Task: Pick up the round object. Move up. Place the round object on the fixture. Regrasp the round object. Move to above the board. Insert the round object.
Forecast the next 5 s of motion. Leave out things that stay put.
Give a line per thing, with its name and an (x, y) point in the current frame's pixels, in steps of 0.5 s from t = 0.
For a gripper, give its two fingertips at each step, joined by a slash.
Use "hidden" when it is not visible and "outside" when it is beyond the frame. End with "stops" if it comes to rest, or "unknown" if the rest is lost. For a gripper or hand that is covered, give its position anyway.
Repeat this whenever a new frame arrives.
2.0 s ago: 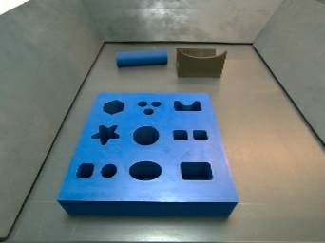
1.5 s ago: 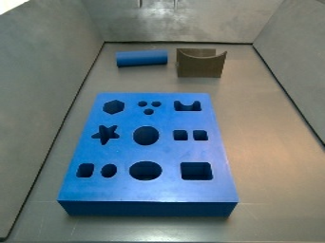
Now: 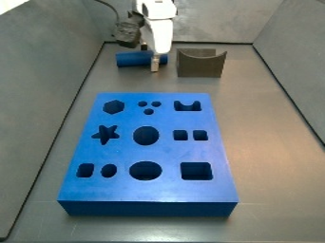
blue cylinder: (142, 58) (142, 59) (143, 58) (144, 55) (144, 44) (143, 25) (145, 13) (149, 6) (164, 10) (177, 14) (197, 5)
gripper: (154, 70)/(145, 59) (148, 67)/(145, 61) (148, 67)/(145, 62) (150, 67)/(147, 61) (150, 53)/(147, 48) (150, 34)/(147, 29) (149, 11)/(145, 7) (156, 10)/(150, 7) (176, 17)/(164, 14) (192, 17)/(178, 16) (207, 8)/(191, 9)

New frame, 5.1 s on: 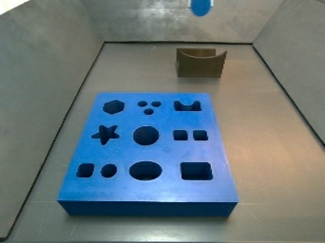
blue cylinder: (201, 3) (206, 0) (206, 1) (206, 21) (204, 49) stops
gripper: (211, 7)/(195, 9) (215, 6)/(199, 8) (215, 8)/(199, 9) (211, 35)/(197, 35) (209, 58)/(196, 57) (215, 58)/(190, 57) (222, 43)/(191, 42) (227, 19)/(193, 17) outside outside outside

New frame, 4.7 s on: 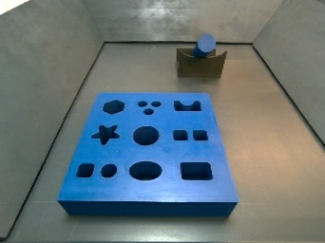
blue cylinder: (203, 50) (203, 50) (203, 50) (203, 50) (203, 50) (203, 50) (203, 50) (201, 50) (201, 45) (198, 21) hidden
gripper: outside outside outside outside outside outside (225, 22)/(191, 21) (222, 45)/(190, 45) (212, 45)/(198, 44) (209, 19)/(193, 17) outside

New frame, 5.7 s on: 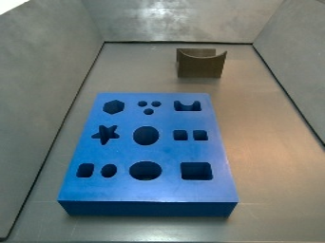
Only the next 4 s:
blue cylinder: hidden hidden (162, 0) (162, 0) (161, 28) (160, 68) (153, 87) (144, 100) (144, 127)
blue board with shaped holes: (149, 154) (149, 154) (149, 154) (149, 154) (149, 154) (149, 154) (149, 154) (148, 155) (148, 166)
gripper: outside outside outside outside outside (185, 48)/(156, 43) (171, 72)/(144, 67) (160, 88)/(134, 82) (160, 119)/(135, 112)

